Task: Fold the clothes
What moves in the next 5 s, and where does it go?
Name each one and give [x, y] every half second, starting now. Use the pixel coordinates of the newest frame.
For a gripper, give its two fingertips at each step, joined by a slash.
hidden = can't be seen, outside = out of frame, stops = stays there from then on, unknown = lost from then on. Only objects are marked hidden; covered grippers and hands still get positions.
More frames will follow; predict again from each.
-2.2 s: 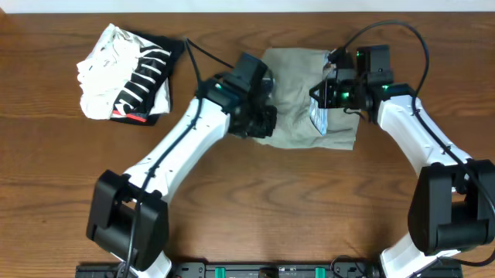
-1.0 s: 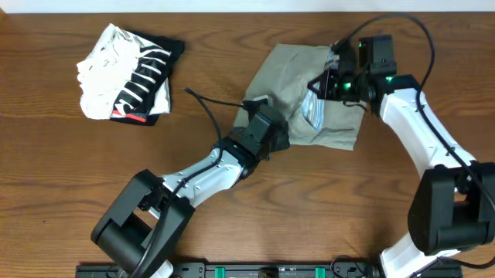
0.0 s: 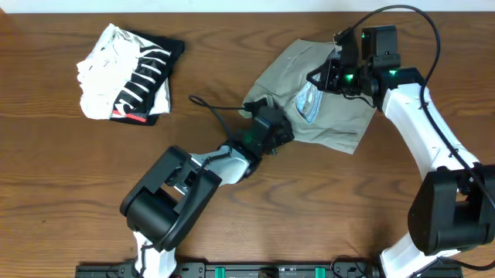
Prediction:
khaki shorts: [312, 97] [313, 101] [318, 107] [321, 115] [320, 124] stops
robot's left gripper: [289, 122]/[290, 122] [269, 120]/[269, 120] [267, 117]/[267, 116] [267, 116]/[267, 115] [268, 115]/[268, 114] [263, 102]/[269, 100] [269, 107]/[272, 107] [293, 130]/[295, 130] [301, 136]/[303, 136] [304, 151]/[306, 152] [283, 172]/[284, 172]
robot's right gripper: [309, 77]/[309, 77] [312, 83]/[312, 83] [327, 100]/[327, 100] [338, 116]/[338, 116] [332, 145]/[337, 147] [325, 161]/[347, 169] [346, 133]/[346, 133] [357, 124]/[357, 124] [362, 136]/[362, 136] [359, 143]/[359, 143] [359, 143]/[359, 143]

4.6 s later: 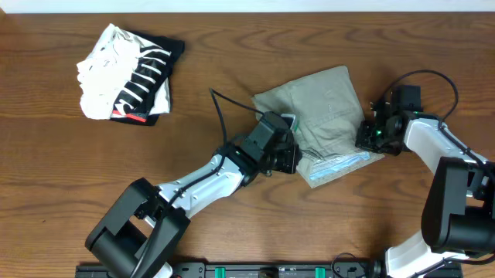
robot's left gripper: [301, 155]/[302, 156] [283, 171]/[284, 171] [303, 137]/[304, 137] [314, 146]/[315, 146] [305, 167]/[306, 167] [303, 168]/[304, 168] [302, 142]/[306, 143] [292, 159]/[295, 159] [292, 159]/[295, 160] [289, 145]/[301, 148] [259, 105]/[278, 106]
robot's right gripper: [359, 143]/[359, 143] [359, 143]/[359, 143] [359, 143]/[359, 143] [359, 143]/[359, 143] [358, 143]/[359, 143] [358, 143]/[359, 143] [358, 141]/[358, 141] [371, 118]/[375, 119] [365, 140]/[365, 140] [361, 141]/[363, 142] [349, 134]/[371, 140]

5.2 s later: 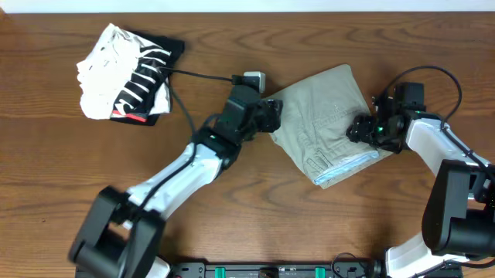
khaki shorts: [326, 124] [326, 124] [326, 125] [326, 125] [326, 125] [326, 125] [326, 125] [326, 125] [326, 125] [316, 131] [305, 137]
robot's left gripper: [263, 100]/[284, 101] [255, 114]/[283, 119] [248, 126]/[277, 133] [273, 137]/[275, 137] [280, 126]/[281, 127] [294, 93]/[295, 94] [286, 120]/[287, 120] [310, 119]/[311, 119] [316, 139]/[317, 140] [303, 163]/[304, 163] [268, 150]/[272, 152]
robot's right gripper: [348, 133]/[371, 140] [346, 132]/[371, 140] [357, 124]/[392, 131] [375, 127]/[414, 138] stops

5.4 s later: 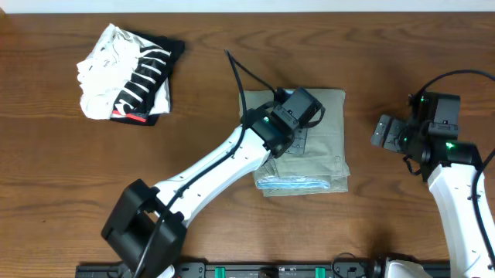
khaki shorts: [296, 141] [296, 141] [293, 145] [280, 133] [266, 117] stops
robot's left gripper: [286, 135]/[291, 136] [284, 165]/[291, 165] [271, 177]/[279, 178] [228, 144]/[241, 146] [219, 116]/[246, 114] [225, 147]/[252, 125] [233, 156]/[259, 133] [233, 157]/[257, 133] [231, 163]/[256, 140] [234, 165]/[253, 143] [239, 159]/[250, 147]

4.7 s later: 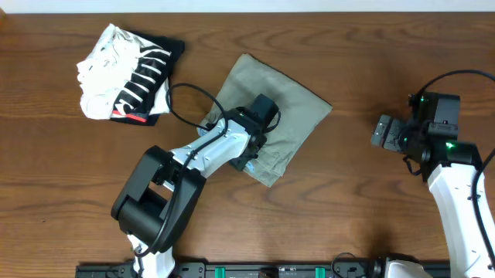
khaki shorts: [265, 119] [264, 119] [270, 124] [280, 131] [285, 134] [285, 134] [284, 135] [282, 138] [279, 140] [263, 102] [206, 53]
robot's left gripper: [238, 161]/[251, 146] [245, 153]/[246, 151] [244, 151]/[247, 151] [231, 149]/[255, 151] [227, 146]/[262, 142] [230, 150]/[261, 136] [229, 151]/[252, 141] [242, 144]/[246, 143] [243, 134]/[246, 135] [249, 83]/[252, 84] [193, 38]/[196, 38]

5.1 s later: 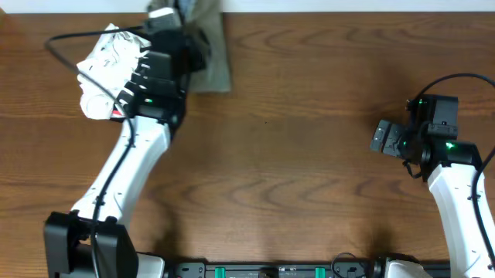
khaki shorts: [193, 42] [120, 36] [115, 63] [116, 69] stops
robot's left gripper: [178, 34]/[181, 34] [91, 25]/[92, 23] [81, 62]/[81, 60] [93, 95]/[99, 74] [100, 85]/[110, 51] [91, 63]/[97, 47] [125, 52]/[125, 51] [150, 74]/[151, 73] [151, 59]/[151, 58] [148, 39]/[166, 26] [148, 40]/[167, 26]

